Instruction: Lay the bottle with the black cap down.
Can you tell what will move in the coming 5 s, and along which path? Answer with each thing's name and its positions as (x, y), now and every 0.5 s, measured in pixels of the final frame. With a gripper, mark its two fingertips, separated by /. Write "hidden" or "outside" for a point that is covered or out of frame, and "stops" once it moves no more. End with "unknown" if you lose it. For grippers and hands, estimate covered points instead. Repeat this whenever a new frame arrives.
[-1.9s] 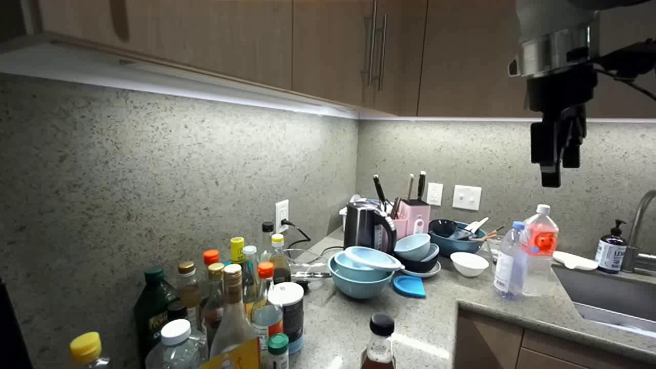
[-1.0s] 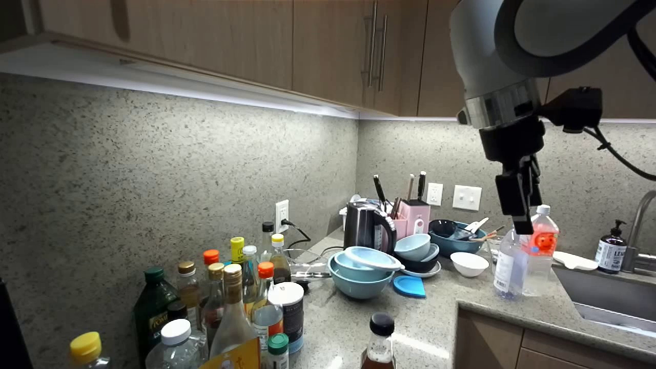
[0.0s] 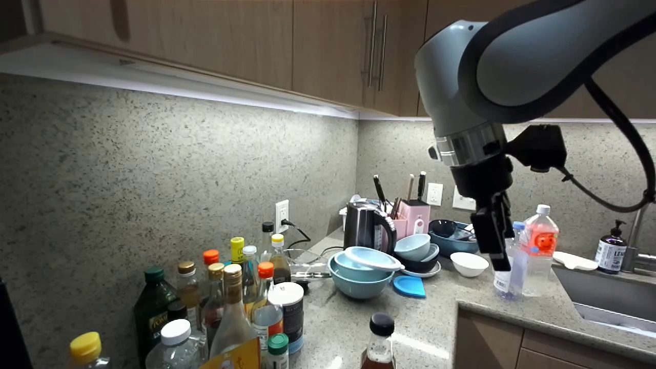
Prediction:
bottle with black cap: (379, 354) (379, 354) (379, 354) (379, 354) (379, 354) (379, 354) (379, 354) (381, 356) (388, 361) (396, 364) (396, 366)
gripper: (509, 236)/(504, 266) (457, 286)/(457, 319) (448, 306)/(450, 339) (406, 315)/(401, 348) (384, 320)/(376, 351) (384, 320)/(376, 351) (383, 326)/(377, 352) (383, 335)/(379, 350) (392, 351)/(389, 366) outside outside

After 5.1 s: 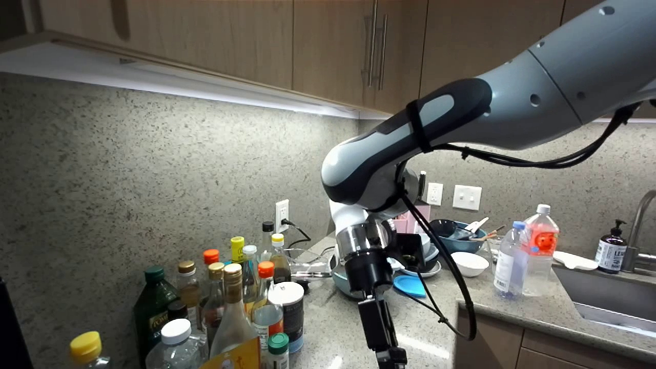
bottle with black cap: (395, 366) (365, 362) (333, 354) (330, 346) (331, 344) (342, 348) (334, 349) (332, 352) (340, 353) (355, 353) (373, 353)
gripper: outside (369, 363)/(363, 365) (337, 332)/(329, 334) (330, 321)/(321, 323) (327, 314)/(319, 320) (340, 328)/(333, 338) (332, 318)/(324, 330) (330, 318)/(322, 334) (339, 319)/(332, 336) (347, 319)/(340, 337) (372, 323)/(367, 342)

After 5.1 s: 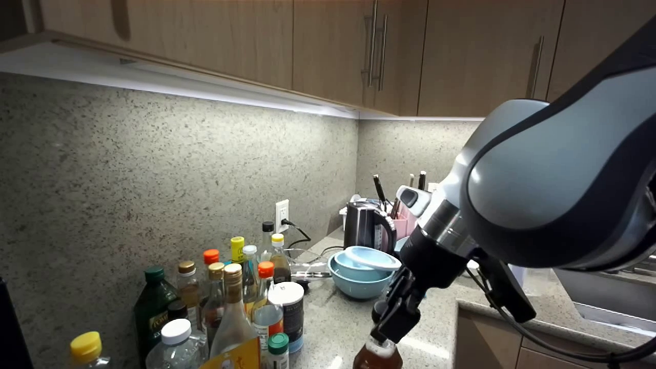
bottle with black cap: (378, 353) (423, 360) (450, 362) (457, 364) (452, 365) (452, 363) (449, 364) (437, 366) (414, 365) (402, 363) (396, 361)
gripper: (380, 321)/(375, 339) (421, 353)/outside (450, 360)/outside outside outside (450, 362)/outside (457, 362)/outside (445, 368)/outside (421, 364)/outside (387, 353)/(379, 367) (372, 350)/(364, 364)

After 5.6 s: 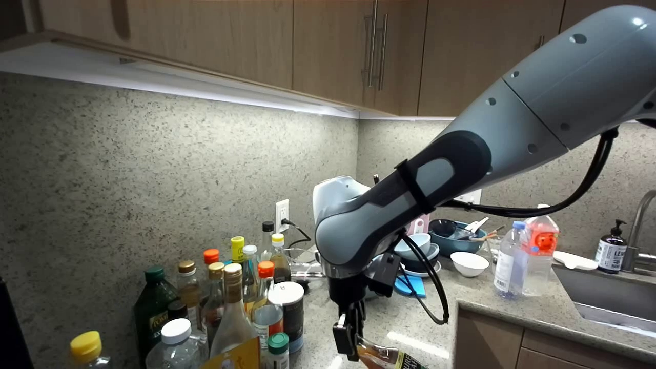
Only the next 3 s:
gripper: (359, 347)/(354, 361) (363, 338)/(354, 363) stops

